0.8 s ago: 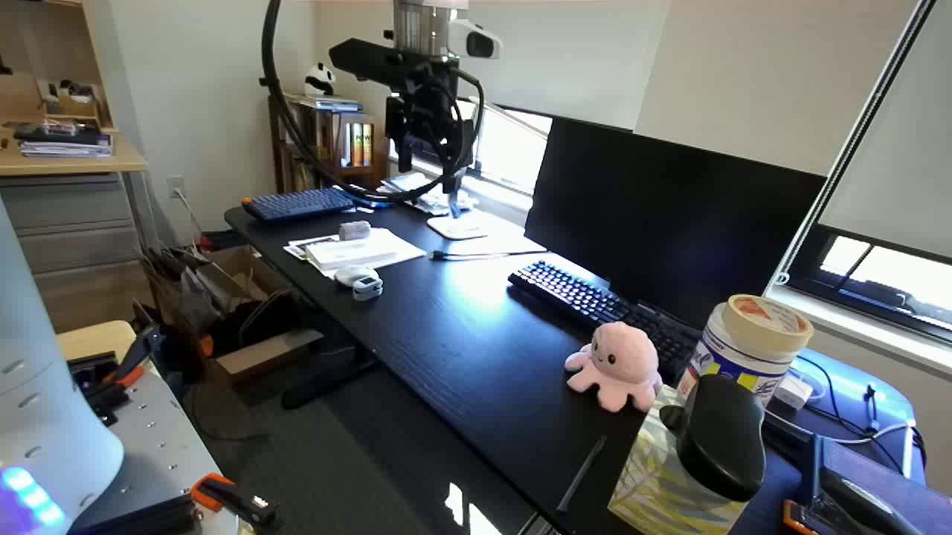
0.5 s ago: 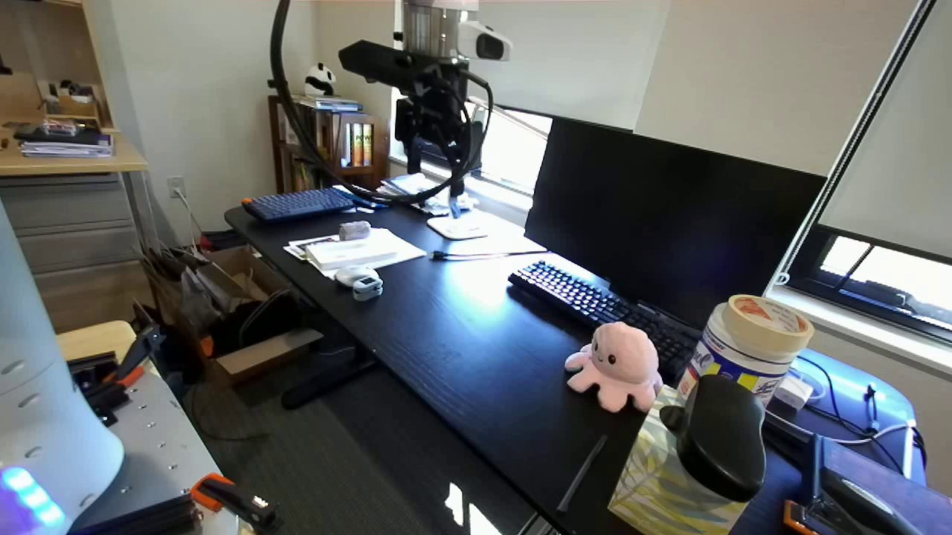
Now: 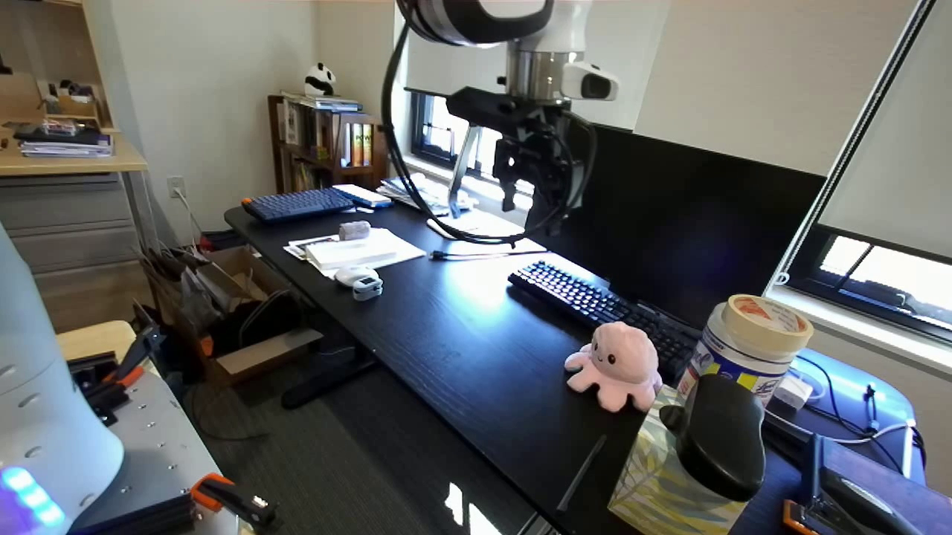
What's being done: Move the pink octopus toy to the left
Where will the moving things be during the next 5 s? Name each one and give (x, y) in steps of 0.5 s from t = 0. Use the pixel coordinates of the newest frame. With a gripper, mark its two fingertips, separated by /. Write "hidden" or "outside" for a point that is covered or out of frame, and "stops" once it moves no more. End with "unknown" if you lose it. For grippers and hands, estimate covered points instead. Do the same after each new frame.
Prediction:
pink octopus plush toy: (614, 366) (614, 366) (614, 366) (614, 366) (614, 366) (612, 368) (597, 357) (549, 315) (502, 292) (480, 308) (461, 324)
gripper: (550, 234)/(510, 212) (620, 308)/(582, 280) (625, 318)/(586, 291) (636, 339)/(590, 317) (646, 351)/(600, 330) (628, 359)/(604, 346) (616, 338)/(611, 336) (556, 291)/(552, 290) (521, 255)/(517, 254) (481, 291)/(477, 289) (458, 314)/(454, 313)

